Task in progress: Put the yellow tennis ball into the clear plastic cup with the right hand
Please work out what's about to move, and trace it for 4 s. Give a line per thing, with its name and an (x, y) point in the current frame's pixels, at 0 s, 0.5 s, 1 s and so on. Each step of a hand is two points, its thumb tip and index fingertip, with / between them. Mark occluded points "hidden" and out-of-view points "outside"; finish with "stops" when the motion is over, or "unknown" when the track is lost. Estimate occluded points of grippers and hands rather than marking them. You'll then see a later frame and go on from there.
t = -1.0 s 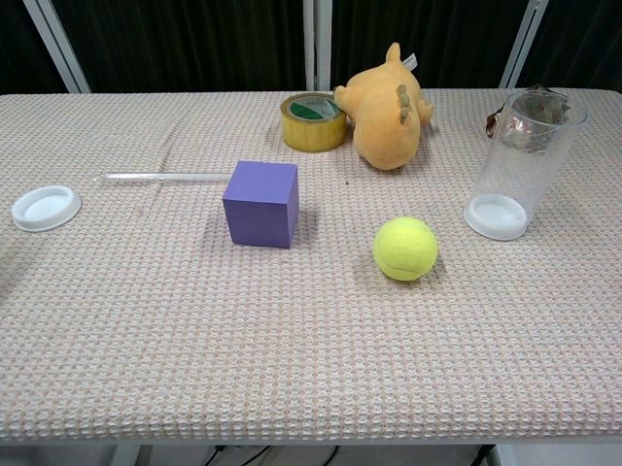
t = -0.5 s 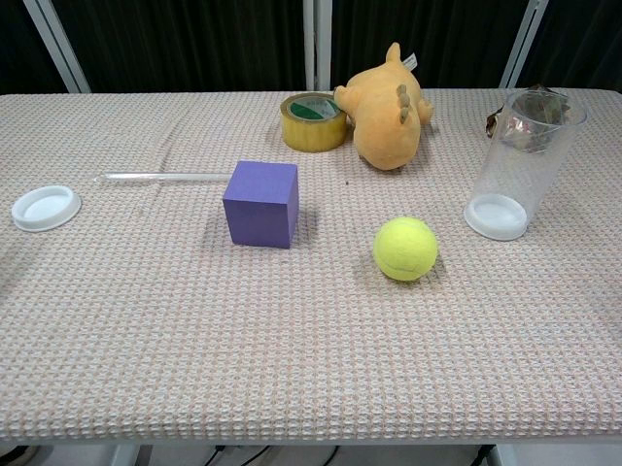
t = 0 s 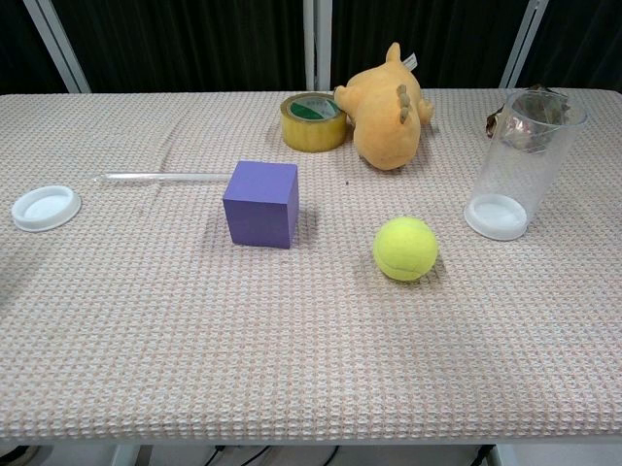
yellow tennis ball: (405, 249) (405, 249) (405, 249) (405, 249) (406, 226) (428, 126) (557, 49) (568, 79) (566, 96)
right robot hand: outside (480, 234)/(380, 137) (446, 283)/(353, 205) (428, 295)/(345, 223) (416, 258)/(371, 218) (432, 166)/(388, 113) (552, 88)/(518, 32) (563, 116)/(527, 32) (565, 134)/(523, 4)

